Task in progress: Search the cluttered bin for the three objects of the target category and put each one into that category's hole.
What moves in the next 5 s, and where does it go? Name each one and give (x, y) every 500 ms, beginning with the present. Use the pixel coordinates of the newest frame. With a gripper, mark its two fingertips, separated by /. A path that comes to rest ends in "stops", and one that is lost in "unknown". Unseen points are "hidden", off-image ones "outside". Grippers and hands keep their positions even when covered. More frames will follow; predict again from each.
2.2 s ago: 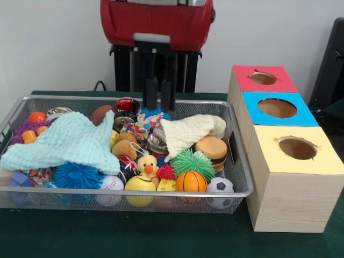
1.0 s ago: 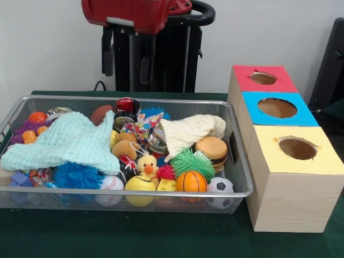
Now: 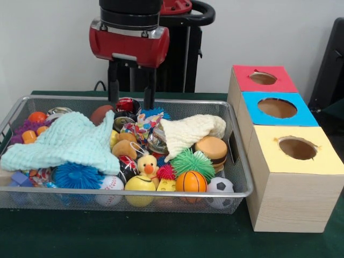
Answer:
gripper: (139, 108)/(114, 104) (149, 115)/(123, 110) (149, 136)/(124, 132) (151, 149)/(127, 145) (152, 149)/(129, 145) (154, 136)/(132, 132) (140, 118)/(120, 114) (131, 123)/(112, 119) (134, 132)/(116, 128) (140, 132)/(121, 129) (149, 127)/(131, 124)

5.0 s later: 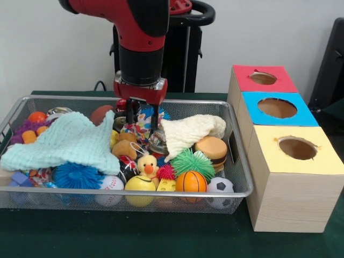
crumpled polka-dot paper: (139, 128) (138, 130) (139, 131) (140, 132) (140, 133) (141, 134) (143, 133) (148, 130) (154, 130) (152, 135) (148, 137)
long orange toy brick: hidden hidden hidden hidden hidden hidden hidden (153, 132) (165, 128) (169, 130) (165, 131)
crushed silver can: (161, 140) (162, 139) (162, 139) (162, 140) (162, 141) (162, 142) (166, 145) (174, 148) (187, 152) (196, 157) (202, 162)
cream cloth: (190, 133) (191, 133) (191, 133) (191, 133) (191, 133) (191, 133) (194, 134) (197, 135) (200, 134) (203, 132) (204, 132)
brown plush monkey: (125, 147) (125, 147) (125, 147) (125, 147) (125, 147) (125, 147) (125, 147) (127, 148) (130, 157) (129, 174) (130, 176)
blue spiky ball: (154, 119) (154, 119) (154, 119) (154, 121) (153, 122) (153, 123) (154, 124) (156, 130) (157, 141) (162, 151) (162, 153)
crushed red and black can: (126, 114) (126, 111) (126, 108) (126, 109) (127, 111) (127, 113) (132, 113) (141, 116) (147, 121) stops
gripper: (147, 128)/(129, 125) (154, 122)/(137, 119) (156, 128)/(139, 125) (155, 139)/(139, 136) (154, 140)/(140, 138) (154, 141)/(143, 139) (157, 141)/(145, 140) (162, 134)/(150, 133) (179, 128)/(165, 127) (184, 129)/(169, 127) (182, 130)/(166, 129)

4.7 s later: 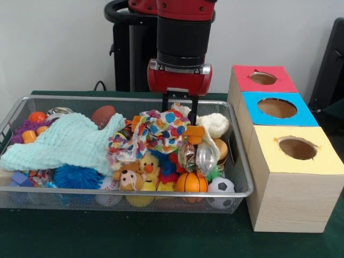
crumpled polka-dot paper: (151, 135) (147, 138) (144, 142) (144, 144) (144, 145) (137, 191) (144, 194) (148, 196) stops
long orange toy brick: (168, 130) (163, 132) (161, 135) (161, 137) (161, 138) (146, 159) stops
crushed silver can: (197, 158) (206, 164) (211, 168) (211, 168) (211, 168) (209, 166) stops
cream cloth: (204, 132) (204, 131) (205, 131) (206, 132) (206, 132) (195, 137) stops
blue spiky ball: (162, 152) (162, 153) (161, 154) (162, 154) (162, 154) (152, 135) stops
gripper: (183, 129)/(167, 128) (180, 131)/(164, 130) (177, 136)/(161, 134) (177, 137)/(161, 136) (177, 138)/(161, 137) (177, 132)/(155, 130) (172, 124)/(152, 121) (171, 132)/(150, 129) (183, 148)/(160, 145) (195, 168)/(172, 165) (184, 186)/(162, 182)

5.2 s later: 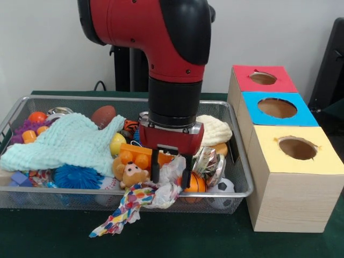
crumpled polka-dot paper: (147, 196) (145, 197) (145, 193) (144, 199) (145, 199) (167, 186) (204, 163) (257, 147) (301, 135) (303, 140) (298, 120)
gripper: (178, 186)/(156, 182) (171, 186)/(149, 182) (171, 190)/(150, 186) (161, 191)/(158, 190) (161, 190)/(161, 190) (180, 171)/(180, 171) (208, 153)/(208, 153) (257, 139)/(257, 139) (304, 133)/(304, 133) (299, 147)/(299, 147) (297, 135)/(297, 135)

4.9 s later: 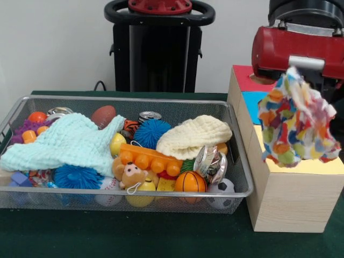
crumpled polka-dot paper: (297, 123) (303, 112) (269, 129) (271, 128) (308, 107) (318, 101) (314, 106) (309, 113) (302, 120) (283, 120) (265, 124)
gripper: (296, 140)/(296, 140) (297, 132)/(297, 132) (267, 139)/(267, 139) (266, 137)/(266, 137) (298, 120)/(298, 120) (309, 114)/(309, 114) (306, 121)/(306, 121) (299, 127)/(299, 127) (293, 133)/(293, 133) (274, 133)/(274, 133) (256, 132)/(256, 132)

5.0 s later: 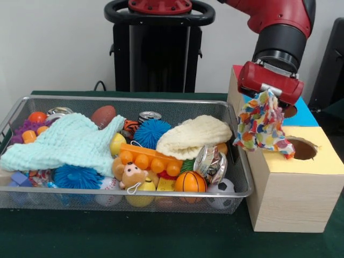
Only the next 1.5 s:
crumpled polka-dot paper: (263, 124) (269, 123) (277, 126) (286, 132)
gripper: (256, 132)/(256, 132) (262, 131)/(262, 131) (271, 134)/(271, 134) (278, 139)/(278, 139)

